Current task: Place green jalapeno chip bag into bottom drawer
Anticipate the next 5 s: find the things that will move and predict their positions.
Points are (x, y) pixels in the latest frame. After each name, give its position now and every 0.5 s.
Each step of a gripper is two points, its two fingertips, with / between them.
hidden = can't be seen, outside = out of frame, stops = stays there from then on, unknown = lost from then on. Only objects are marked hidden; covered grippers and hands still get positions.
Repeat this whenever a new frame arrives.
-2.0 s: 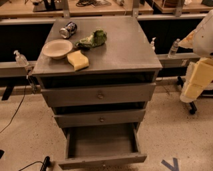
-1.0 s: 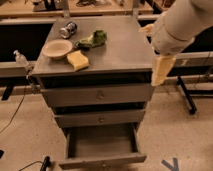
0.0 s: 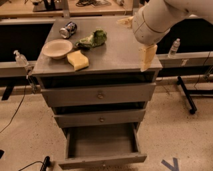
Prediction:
green jalapeno chip bag: (92, 40) (92, 40) (92, 40) (92, 40) (92, 40) (92, 40) (92, 40) (92, 40) (96, 39) (105, 34) (125, 23)
robot gripper: (117, 22)/(142, 71) (113, 21)/(141, 62) (110, 20)/(136, 55) (106, 18)/(129, 51) (103, 17)/(121, 46) (95, 16)/(111, 45) (88, 14)/(102, 44) (81, 26)/(92, 44) (85, 31)/(92, 41) (94, 30)/(98, 34) (115, 15)/(117, 19)

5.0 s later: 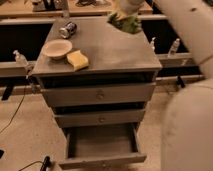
green jalapeno chip bag: (125, 23) (138, 15) (141, 16) (126, 29) (115, 45) (106, 62) (97, 79) (96, 89) (95, 98) (94, 106) (93, 111)
robot gripper: (115, 15)/(117, 19) (128, 7)/(130, 11) (131, 6)/(133, 10) (116, 18)/(119, 24) (106, 34)/(108, 41) (98, 53)/(100, 60) (90, 72)/(92, 78) (92, 82)/(94, 88) (94, 92)/(96, 97) (95, 100)/(98, 104) (95, 104)/(98, 108)

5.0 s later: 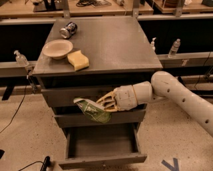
green jalapeno chip bag: (93, 111) (101, 127) (103, 132) (103, 134) (103, 137) (101, 137) (99, 138) (101, 140) (101, 140) (101, 141) (101, 142)
robot gripper: (95, 104)/(98, 108) (104, 121)/(106, 125) (107, 127)/(109, 131) (106, 128)/(109, 133) (106, 132)/(108, 136) (104, 133)/(105, 137) (102, 134)/(104, 138) (103, 136)/(105, 140) (104, 136)/(105, 140) (103, 137)/(105, 141) (103, 138)/(105, 142)

